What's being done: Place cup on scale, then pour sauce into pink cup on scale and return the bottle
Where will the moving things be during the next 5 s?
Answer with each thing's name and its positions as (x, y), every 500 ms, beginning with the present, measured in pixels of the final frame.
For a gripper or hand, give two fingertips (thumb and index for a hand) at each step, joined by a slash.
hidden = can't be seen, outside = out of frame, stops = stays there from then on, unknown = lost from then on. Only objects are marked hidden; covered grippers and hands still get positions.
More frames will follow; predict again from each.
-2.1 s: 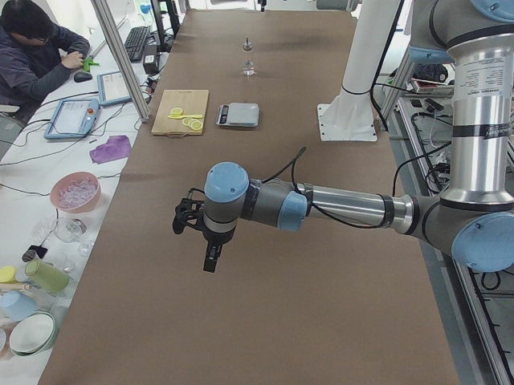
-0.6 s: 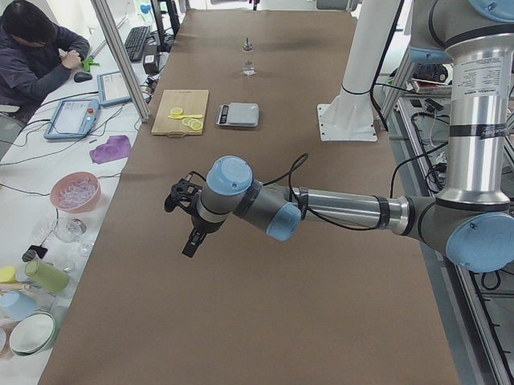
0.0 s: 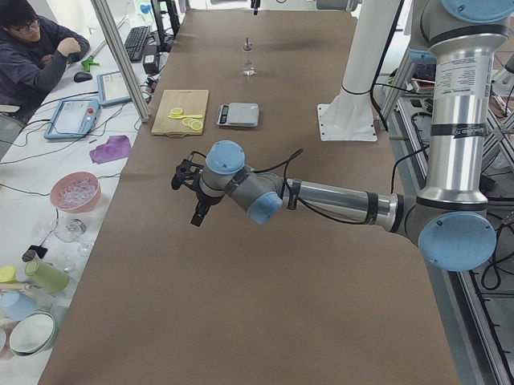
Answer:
pink cup: hidden hidden hidden (228, 178) (228, 173) (227, 168) (229, 155) (232, 132) (235, 109) (237, 102) (237, 101)
hand on the left: (76, 47)/(80, 49) (68, 42)/(73, 44) (60, 37)/(66, 39) (53, 32)/(58, 34) (47, 31)/(49, 30) (42, 29)/(40, 26) (39, 28)/(36, 23) (39, 28)/(36, 23) (40, 29)/(37, 23) (45, 34)/(44, 30) (51, 42)/(54, 40)
hand on the right: (49, 56)/(44, 61) (53, 58)/(50, 64) (57, 60)/(55, 68) (60, 62)/(60, 71) (60, 62)/(60, 71) (61, 62)/(61, 71) (62, 62)/(62, 71) (62, 62)/(62, 71) (62, 62)/(62, 71) outside outside
robot's left gripper: (197, 221)/(208, 197) (217, 198)/(221, 178) (223, 191)/(226, 175) (221, 186)/(222, 179) (223, 182)/(223, 179) (224, 179)/(224, 177) (220, 158)/(220, 157) (222, 124)/(222, 124) (234, 108)/(234, 108) (236, 105)/(236, 105) (238, 105)/(238, 105)

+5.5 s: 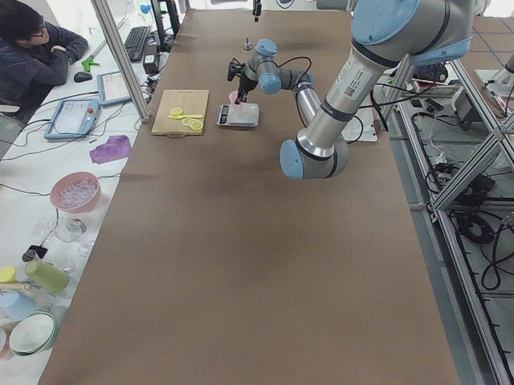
hand on the left: (58, 50)/(65, 50) (50, 46)/(56, 46) (43, 42)/(48, 42) (36, 38)/(39, 38) (35, 37)/(38, 36) (35, 37)/(38, 36) (35, 37)/(39, 36) (35, 37)/(38, 35) (34, 36)/(37, 34) (31, 36)/(34, 33) (26, 37)/(26, 32)
robot's left gripper: (236, 104)/(236, 104) (235, 105)/(235, 105) (235, 105)/(235, 105) (235, 105)/(235, 105) (235, 106)/(235, 105) (235, 105)/(235, 103) (236, 103)/(238, 95) (227, 107)/(233, 94) (202, 146)/(215, 132) (189, 200)/(204, 182) (191, 228)/(207, 208)
robot's right gripper: (257, 24)/(255, 18) (257, 24)/(255, 18) (257, 24)/(255, 18) (257, 24)/(255, 18) (257, 24)/(255, 18) (257, 24)/(255, 18) (257, 24)/(255, 18) (255, 27)/(254, 21) (255, 31)/(253, 27) (258, 39)/(258, 35) (262, 56)/(263, 50)

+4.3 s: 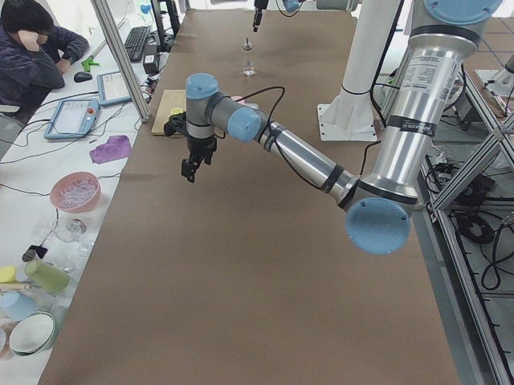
hand on the left: (34, 36)/(37, 34) (28, 37)/(29, 33) (23, 37)/(22, 32) (21, 37)/(19, 31) (32, 35)/(32, 28) (44, 33)/(45, 26) (52, 31)/(54, 24) (47, 31)/(49, 23) (42, 31)/(44, 22) (37, 31)/(39, 21) (34, 29)/(34, 19)
robot's left gripper: (192, 180)/(207, 164) (190, 215)/(206, 196) (195, 256)/(211, 233) (202, 277)/(217, 250) (202, 277)/(217, 250) (202, 276)/(217, 250) (201, 274)/(216, 248) stops
robot's right gripper: (256, 34)/(255, 30) (261, 50)/(261, 44) (263, 60)/(264, 53) (262, 61)/(262, 53) (261, 65)/(261, 57) (259, 69)/(260, 60) (259, 71)/(258, 62) (257, 69)/(257, 61) (254, 68)/(253, 59) (248, 71)/(248, 62) (247, 71)/(246, 62)

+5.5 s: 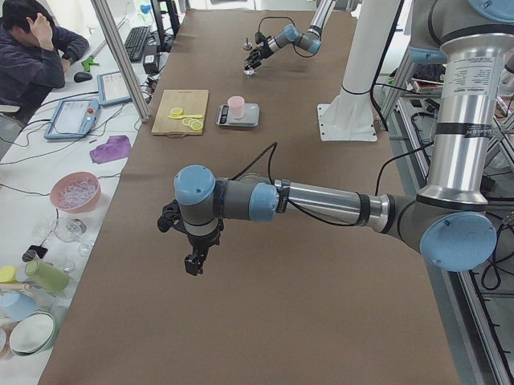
clear glass sauce bottle: (248, 59) (247, 56) (246, 55) (245, 55) (244, 54) (241, 56) (242, 57) (244, 59) (246, 62) (247, 65) (246, 69)
robot's left gripper: (200, 271)/(215, 245) (200, 271)/(215, 245) (200, 271)/(215, 245) (200, 271)/(216, 245) (201, 272)/(217, 246) (209, 276)/(224, 250) (211, 277)/(226, 251) (212, 278)/(226, 251) (216, 281)/(230, 254) (220, 284)/(233, 256) (221, 285)/(234, 257)

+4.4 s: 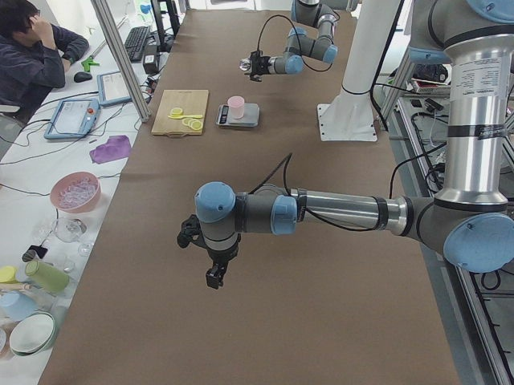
clear glass sauce bottle: (247, 64) (246, 68) (244, 72) (242, 73) (240, 72) stops
hand on the left: (31, 29)/(30, 18) (28, 28)/(27, 18) (27, 29)/(28, 16) (30, 29)/(31, 16) (34, 28)/(32, 16) (52, 34)/(58, 29) (62, 36)/(72, 32) (52, 29)/(52, 16) (52, 29)/(53, 16) (50, 30)/(51, 17) (34, 29)/(33, 19)
robot's left gripper: (220, 283)/(233, 256) (221, 285)/(234, 257) (222, 286)/(235, 259) (225, 289)/(238, 261) (226, 290)/(239, 262) stops

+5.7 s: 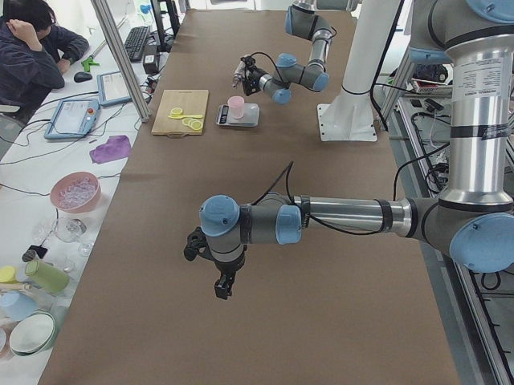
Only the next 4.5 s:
clear glass sauce bottle: (239, 72) (239, 72) (239, 71) (239, 71) (239, 71) (239, 71) (238, 68) (238, 64) (237, 59) (237, 56)
hand on the left: (13, 29)/(10, 22) (22, 33)/(23, 29) (31, 36)/(36, 36) (39, 39)/(47, 42) stops

